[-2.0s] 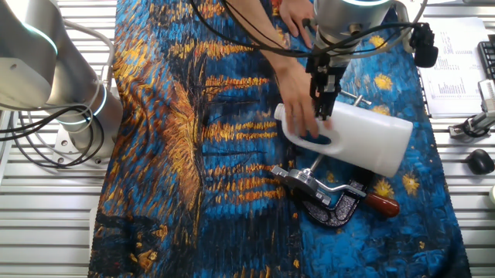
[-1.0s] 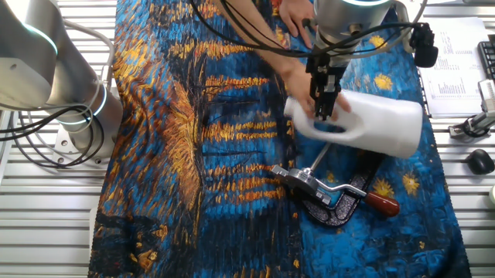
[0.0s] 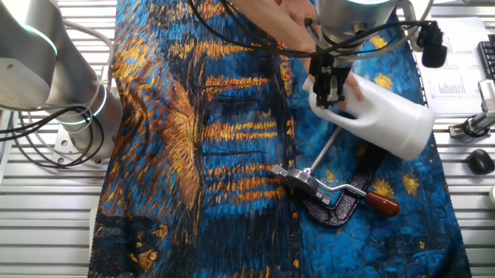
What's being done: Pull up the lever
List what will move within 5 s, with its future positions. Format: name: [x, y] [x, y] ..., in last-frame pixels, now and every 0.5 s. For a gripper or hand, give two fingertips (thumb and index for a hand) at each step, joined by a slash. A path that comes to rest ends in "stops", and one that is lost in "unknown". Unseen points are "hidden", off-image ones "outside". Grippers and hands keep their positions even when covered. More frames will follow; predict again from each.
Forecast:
human hand on the right: [295, 36]/[311, 48] [295, 36]/[311, 48] [295, 33]/[311, 44] [293, 25]/[309, 33] outside outside outside outside outside outside outside
gripper: [319, 90]/[321, 105] [326, 96]/[326, 96] [326, 97]/[326, 97] [326, 97]/[326, 97] [326, 100]/[326, 100] [329, 102]/[329, 102] [333, 110]/[333, 110] [342, 122]/[342, 122] [354, 137]/[354, 137] [356, 143]/[356, 143] [355, 147]/[355, 147]

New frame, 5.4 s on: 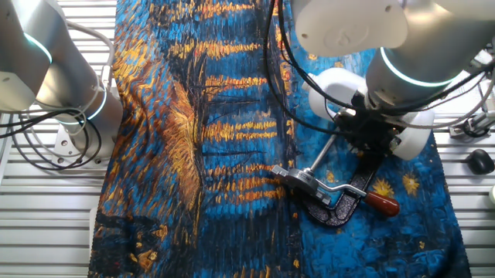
gripper: [353, 149]/[353, 149] [354, 149]/[354, 149] [354, 156]/[354, 156] [352, 175]/[358, 175] [350, 186]/[366, 181] [352, 185]/[366, 176] [351, 182]/[364, 172] [357, 183]/[363, 178] [357, 184]/[363, 178] [356, 183]/[362, 178] [358, 191]/[366, 178]

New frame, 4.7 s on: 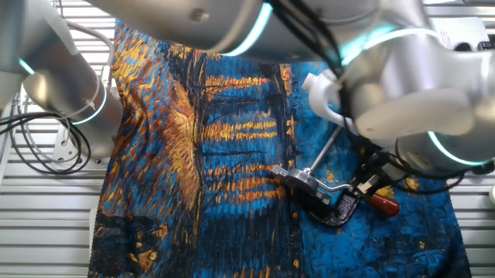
gripper: [356, 184]/[362, 178] [362, 196]/[370, 181] [378, 205]/[385, 189] [380, 205]/[387, 189] [381, 204]/[388, 188] [382, 204]/[388, 190] [385, 201]/[388, 192] [381, 200]/[386, 185] [379, 202]/[384, 186] [376, 204]/[381, 188] [374, 206]/[378, 191]

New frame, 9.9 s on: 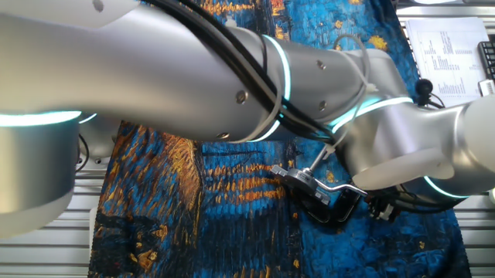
metal lever with red-brown handle: [334, 189] [334, 189] [334, 187] [334, 186] [334, 185] [334, 184] [334, 183] [334, 182] [333, 178] [333, 172] [333, 172]
black C-clamp: [345, 171] [345, 171] [344, 170] [343, 169] [342, 169] [342, 168] [342, 168] [342, 168] [340, 165] [340, 159] [340, 159]
gripper: [373, 205]/[377, 193] [373, 205]/[378, 193] [373, 203]/[378, 192] [373, 201]/[377, 190] [373, 200]/[377, 189] [374, 198]/[379, 187] [374, 196]/[379, 186] [374, 194]/[380, 183] [372, 189]/[378, 179] stops

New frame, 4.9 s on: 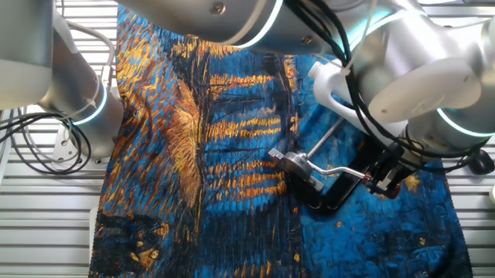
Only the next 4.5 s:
gripper: [371, 185]/[377, 175] [372, 184]/[378, 174] [374, 187]/[387, 167] [391, 194]/[405, 174] [406, 202]/[416, 186] [413, 211]/[423, 195] [409, 216]/[419, 200] [407, 218]/[418, 202] [406, 208]/[413, 198] [401, 206]/[405, 199]

